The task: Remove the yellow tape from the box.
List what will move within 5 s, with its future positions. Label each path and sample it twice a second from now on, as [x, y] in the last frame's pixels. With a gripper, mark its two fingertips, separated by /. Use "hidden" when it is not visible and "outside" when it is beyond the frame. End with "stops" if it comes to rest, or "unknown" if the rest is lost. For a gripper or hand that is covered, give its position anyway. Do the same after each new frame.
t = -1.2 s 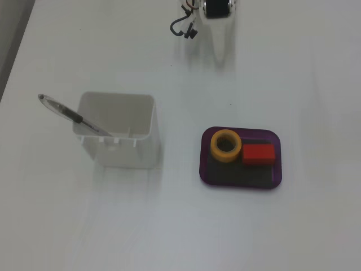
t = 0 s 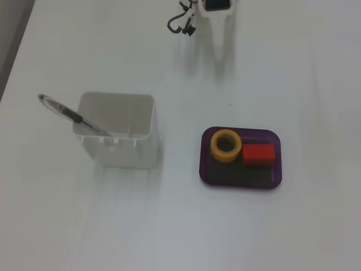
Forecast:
yellow tape roll: [226, 146] [226, 146] [226, 146] [226, 146] [226, 146] [226, 146] [226, 146] [227, 145] [228, 144] [230, 143] [227, 128]
gripper: [218, 57]/[218, 57] [202, 45]/[203, 46] [203, 71]/[204, 76] [217, 105]/[221, 119] [217, 124]/[221, 137] [221, 124]/[225, 134] [227, 125]/[231, 134] [225, 130]/[228, 140] [226, 134]/[226, 135] [227, 132]/[228, 133] [228, 127]/[228, 127]

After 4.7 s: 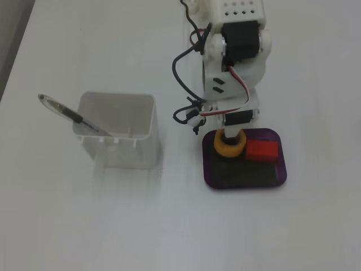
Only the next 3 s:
yellow tape roll: [230, 142] [225, 119] [219, 96] [214, 87] [212, 89] stops
gripper: [227, 131]/[227, 131] [230, 122]/[230, 122] [214, 96]/[214, 96] [212, 79]/[212, 79] [212, 78]/[212, 84] [215, 52]/[217, 61] [211, 39]/[213, 43]

